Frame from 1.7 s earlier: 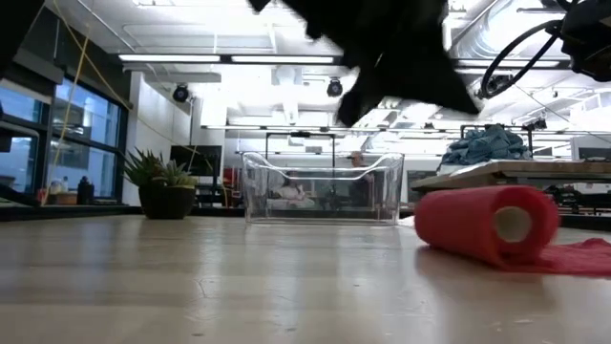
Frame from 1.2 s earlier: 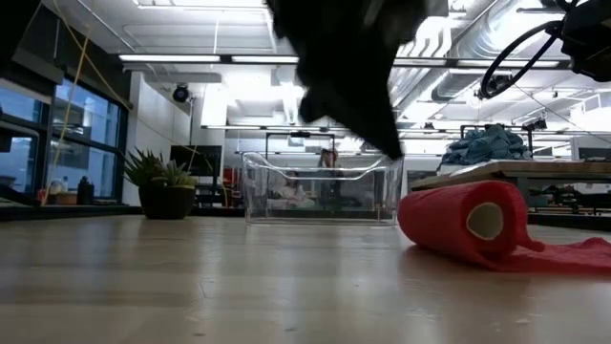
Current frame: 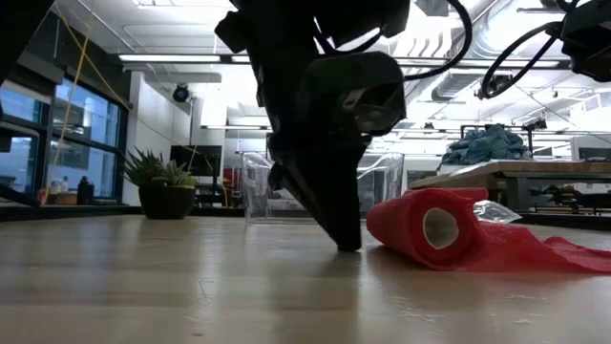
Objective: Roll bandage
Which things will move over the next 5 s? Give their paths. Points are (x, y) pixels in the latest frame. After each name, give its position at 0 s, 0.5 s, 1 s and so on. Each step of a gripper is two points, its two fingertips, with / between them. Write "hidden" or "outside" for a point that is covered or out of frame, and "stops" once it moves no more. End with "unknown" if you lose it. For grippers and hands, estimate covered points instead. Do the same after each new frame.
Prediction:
red bandage roll: (435, 228) (498, 225) (561, 222) (586, 221) stops
clear plastic bag: (461, 215) (461, 215) (461, 215) (461, 215) (461, 215) (461, 215) (460, 215) (461, 200) (430, 138) (358, 95) (319, 134)
robot's left gripper: (359, 251)/(359, 251) (565, 19)/(565, 19) (425, 35)/(425, 35) outside (244, 48)/(252, 41) (278, 102)/(289, 87) (276, 112)/(286, 96) (277, 110)/(288, 94) (292, 46)/(299, 29) (297, 18)/outside (300, 69)/(307, 54)
robot's right gripper: outside outside outside (563, 157)/(564, 157) (477, 176)/(498, 176) (457, 191)/(478, 193) (466, 219)/(487, 225) (458, 208)/(460, 209) (431, 107)/(431, 107) (358, 83)/(358, 83) (334, 121)/(334, 121)

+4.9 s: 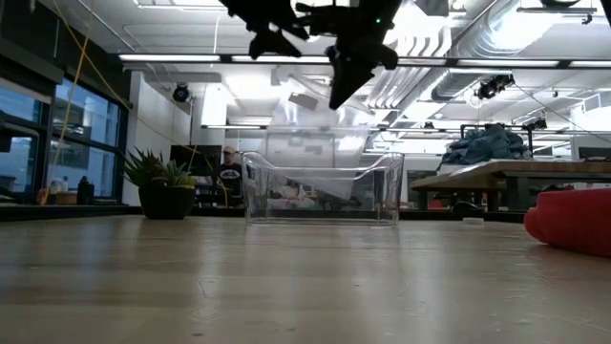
clear plastic bag: (318, 137) (322, 123) (327, 110) (323, 101) (318, 94) (317, 89) (294, 94) (304, 110) (291, 112) (301, 102) (315, 33)
robot's left gripper: (300, 57)/(307, 41) (303, 82)/(311, 67) (299, 86)/(307, 70) (297, 88)/(309, 71) (283, 98)/(295, 86) (286, 93)/(287, 93) (274, 90)/(274, 90) (268, 92)/(268, 92) (254, 101)/(254, 101) (262, 94)/(262, 94) (273, 32)/(273, 32)
robot's right gripper: (335, 122)/(335, 122) (332, 103)/(332, 103) (330, 100)/(330, 100) (328, 98)/(328, 98) (326, 95)/(326, 95) (320, 82)/(320, 82) (316, 68)/(318, 69) (330, 70)/(340, 76) (415, 84)/(425, 88) (568, 92)/(606, 110) (607, 189)/outside

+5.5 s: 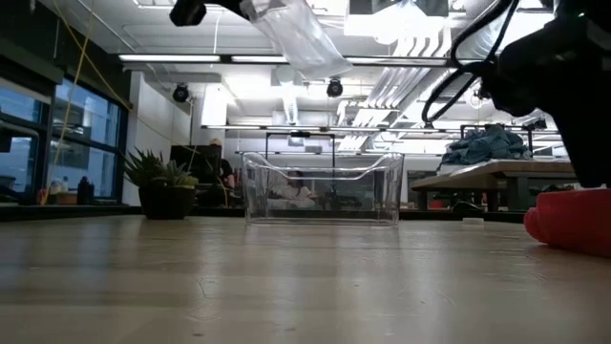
red bandage roll: (586, 221) (580, 221) (558, 184) (482, 73) (405, 2) hidden hidden hidden (407, 2) (406, 1) hidden
clear plastic bag: (299, 32) (292, 35) (278, 64) (334, 85) (414, 83) (428, 53) (438, 27) (414, 29) (372, 31) (373, 14) (370, 8)
robot's left gripper: (255, 22)/(255, 22) (248, 23)/(248, 23) (227, 41)/(227, 41) (297, 66)/(297, 66) (378, 42)/(378, 42) (380, 29)/(380, 29) outside outside outside outside outside
robot's right gripper: (597, 213)/outside (578, 247)/outside (592, 278)/outside (425, 81)/(429, 85) (383, 5)/(386, 9) (382, 2)/(385, 6) outside outside/(389, 1) outside outside outside

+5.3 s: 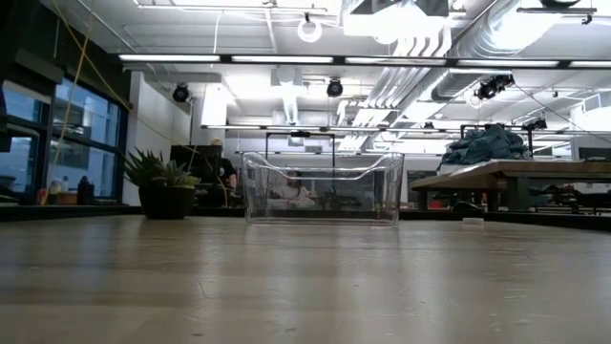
red bandage roll: hidden hidden hidden hidden (360, 5) (364, 12) (384, 18) (425, 21) (419, 24) (414, 27) (401, 33)
clear plastic bag: (368, 4) (380, 4) (374, 3) (369, 4) (347, 18) (337, 26) (353, 31) (401, 33) (397, 36) (394, 39) (386, 41)
robot's right gripper: outside outside outside outside outside (374, 15)/(384, 36) outside/(398, 22) (428, 4)/(432, 30) outside/(428, 5) outside/(430, 10) outside/(423, 11)

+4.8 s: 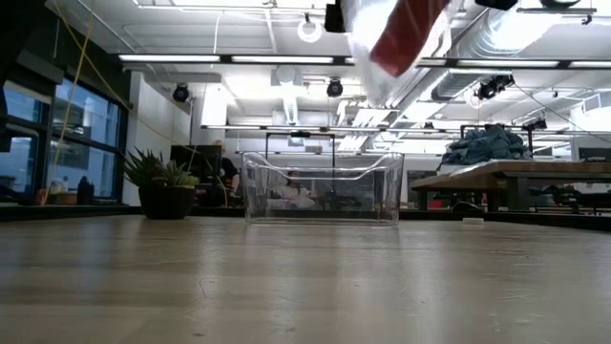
red bandage roll: (411, 29) (387, 40) hidden hidden hidden hidden hidden hidden hidden hidden hidden
clear plastic bag: (391, 40) (377, 43) hidden hidden hidden hidden hidden hidden hidden hidden (362, 6)
robot's left gripper: outside outside outside outside outside outside outside outside outside (264, 6)/outside (252, 54)/(259, 17)
robot's right gripper: outside/(431, 20) outside/(431, 7) outside outside outside outside outside outside outside outside outside

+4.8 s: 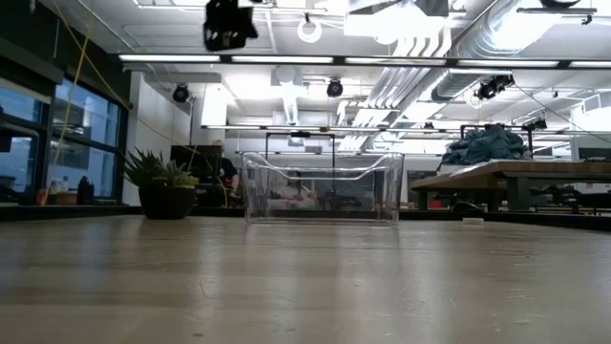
red bandage roll: hidden (401, 5) (368, 1) hidden hidden hidden (344, 2) (334, 11) (313, 26) (331, 22) (350, 19)
clear plastic bag: (358, 3) (368, 11) (344, 3) hidden hidden hidden (313, 4) (310, 16) (317, 27) (334, 23) (350, 19)
robot's left gripper: (255, 36)/(258, 5) (289, 3)/outside outside outside outside outside outside outside outside outside outside
robot's right gripper: outside outside outside outside outside outside outside outside outside/(419, 16) outside/(369, 13) outside/(374, 3)

